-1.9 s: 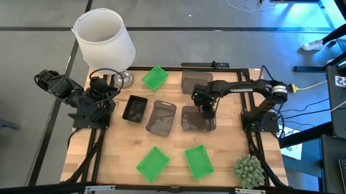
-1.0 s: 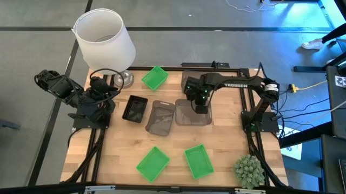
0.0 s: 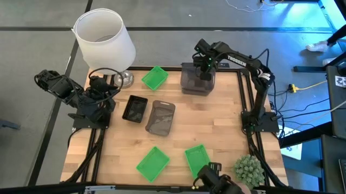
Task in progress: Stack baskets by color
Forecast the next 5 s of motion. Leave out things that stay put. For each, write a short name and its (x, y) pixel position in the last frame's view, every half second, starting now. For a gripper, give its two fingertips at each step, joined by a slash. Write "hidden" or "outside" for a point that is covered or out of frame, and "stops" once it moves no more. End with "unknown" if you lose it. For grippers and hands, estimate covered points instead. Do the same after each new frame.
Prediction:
translucent gray basket: (198, 77) (198, 79) (198, 81) (197, 83) stops
robot's left gripper: (119, 88)/(121, 90) (119, 88)/(121, 90) (119, 88)/(121, 91) (119, 88)/(121, 91) (119, 88)/(121, 91) (120, 92)/(122, 94) (131, 91)/(132, 95) (136, 90)/(137, 94) (136, 90)/(136, 93) stops
robot's right gripper: (202, 71)/(202, 71) (203, 72)/(203, 72) (202, 73)/(202, 73) (201, 74)/(201, 73) (199, 74)/(199, 72) (189, 76)/(188, 74) (191, 89)/(190, 88) (185, 94)/(185, 92) (174, 101)/(174, 99) (170, 106)/(170, 103) (168, 104)/(168, 100)

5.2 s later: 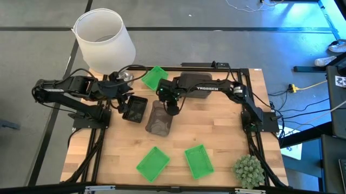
translucent gray basket: (161, 118) (161, 116) (172, 116) (184, 116) (190, 118) (192, 120) (190, 122) stops
robot's right gripper: (168, 105)/(168, 101) (169, 105)/(168, 102) (169, 103)/(169, 103) (173, 103)/(173, 103) (177, 109)/(177, 109) (178, 113)/(178, 113) (176, 114)/(175, 114) (176, 114)/(175, 114) (176, 112)/(174, 111) (176, 106)/(174, 104) (177, 96)/(175, 94)

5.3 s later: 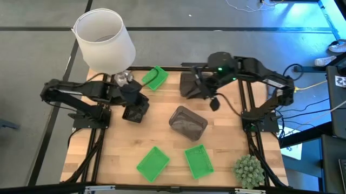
translucent gray basket: (188, 123) (188, 123) (188, 123) (188, 123) (188, 123) (188, 123) (187, 124) (188, 125) (194, 114) (200, 88) (200, 76)
robot's left gripper: (146, 97)/(148, 99) (160, 103)/(162, 104) (167, 114)/(170, 115) (172, 112)/(174, 114) (173, 112)/(175, 114) (172, 113)/(174, 114) (174, 115)/(176, 117) (176, 117)/(176, 117) (182, 110)/(182, 110) (182, 78)/(182, 78) (187, 73)/(187, 73)
robot's right gripper: (187, 99)/(185, 96) (207, 108)/(205, 106) (217, 115)/(215, 112) (218, 115)/(216, 113) (218, 115)/(216, 113) (218, 115)/(216, 113) (218, 115)/(216, 113) (218, 115)/(216, 113) (219, 115)/(217, 113) (213, 103)/(212, 100) (212, 92)/(211, 90)

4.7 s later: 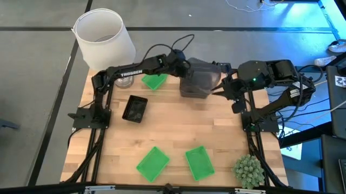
translucent gray basket: (201, 77) (199, 75) (199, 75) (199, 79) (198, 82) (197, 82) (195, 82) stops
robot's left gripper: (187, 73)/(187, 73) (185, 71)/(185, 71) (185, 73)/(185, 73) (183, 76)/(183, 76) (183, 80)/(183, 80) (182, 77)/(182, 77) (180, 77)/(180, 77) (179, 73)/(181, 74) (166, 96)/(167, 97) (151, 116)/(151, 117) (141, 122)/(140, 124)
robot's right gripper: (212, 94)/(211, 91) (212, 92)/(211, 89) (212, 92)/(211, 90) (212, 93)/(211, 90) (212, 93)/(211, 90) (212, 93)/(211, 90) (212, 93)/(211, 90) (214, 94)/(213, 91) (215, 102)/(214, 100) (205, 115)/(203, 113) (195, 125)/(193, 123)

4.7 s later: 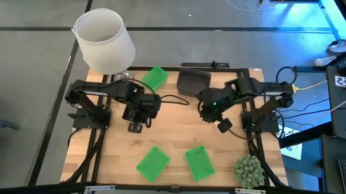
green plastic basket: (153, 164) (153, 164) (153, 164) (153, 164) (153, 164) (153, 164) (153, 164) (153, 164) (156, 150) (160, 137) (164, 114)
robot's left gripper: (146, 119)/(146, 121) (137, 120)/(136, 121) (127, 115)/(127, 117) (123, 112)/(122, 114) (122, 112)/(122, 114) (122, 112)/(122, 114) (122, 112)/(122, 114) (122, 112)/(122, 114) (122, 112)/(122, 114) (122, 112)/(122, 114) (123, 109)/(123, 111)
robot's right gripper: (202, 120)/(201, 118) (186, 127)/(185, 124) (173, 131)/(173, 128) (168, 134)/(168, 132) (164, 139)/(165, 137) (160, 152)/(161, 150) (159, 151)/(161, 149) (159, 151)/(160, 149) (159, 149)/(160, 148) (161, 129)/(161, 129) (163, 103)/(163, 103)

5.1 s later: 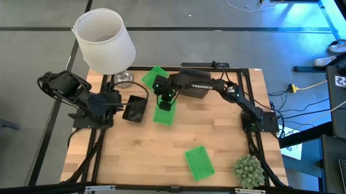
green plastic basket: (155, 78) (155, 78) (155, 78) (155, 78) (155, 78) (155, 78) (155, 79) (155, 78) (156, 79) (162, 88) (169, 95)
robot's right gripper: (163, 100)/(163, 100) (165, 101)/(165, 101) (164, 100)/(164, 98) (153, 87)/(152, 85) (149, 84)/(150, 81) (149, 86)/(149, 84) (150, 90)/(151, 88) (151, 90)/(151, 90) (152, 89)/(152, 89) (159, 102)/(159, 102) (166, 110)/(166, 110)

